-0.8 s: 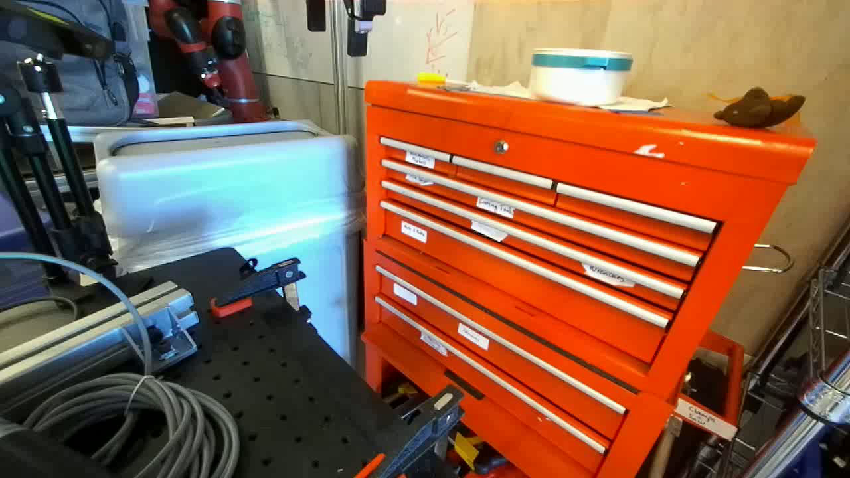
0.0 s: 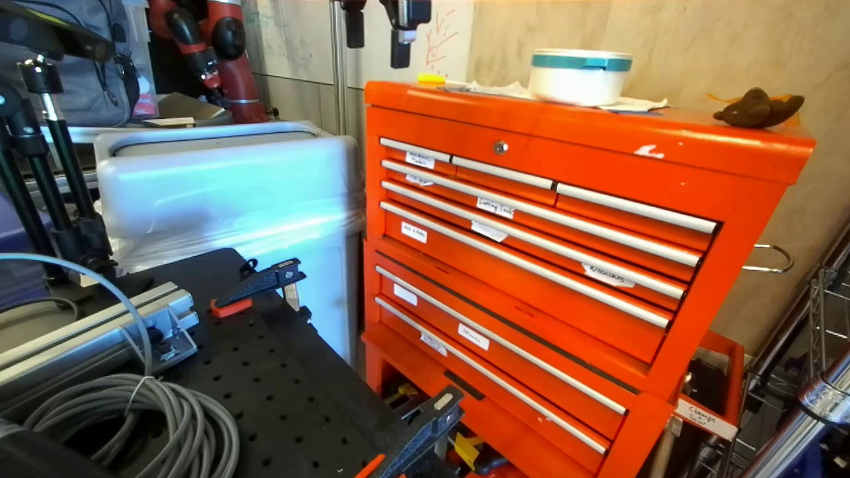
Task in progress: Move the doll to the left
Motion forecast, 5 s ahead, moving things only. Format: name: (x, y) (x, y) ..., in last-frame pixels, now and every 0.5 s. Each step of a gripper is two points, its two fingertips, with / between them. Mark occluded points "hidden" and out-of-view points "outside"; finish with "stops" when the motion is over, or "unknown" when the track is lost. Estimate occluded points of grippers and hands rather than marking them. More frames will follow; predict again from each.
small brown plush doll: (758, 109) (758, 109) (758, 109) (758, 109) (758, 109) (756, 109) (731, 105) (639, 23) hidden (400, 70) (420, 72)
white round container with teal band: (579, 77) (579, 77) (579, 77) (579, 77) (579, 77) (579, 77) (579, 77) (556, 75) stops
black robot gripper: (355, 46)/(400, 66) (470, 45)/(529, 60) (586, 43)/(659, 54) (645, 61)/(716, 76) (695, 83)/(762, 103) (726, 102)/(789, 125) (722, 104)/(752, 119) (637, 21)/(654, 31) outside (404, 70)/(410, 77) (424, 74)/(431, 80)

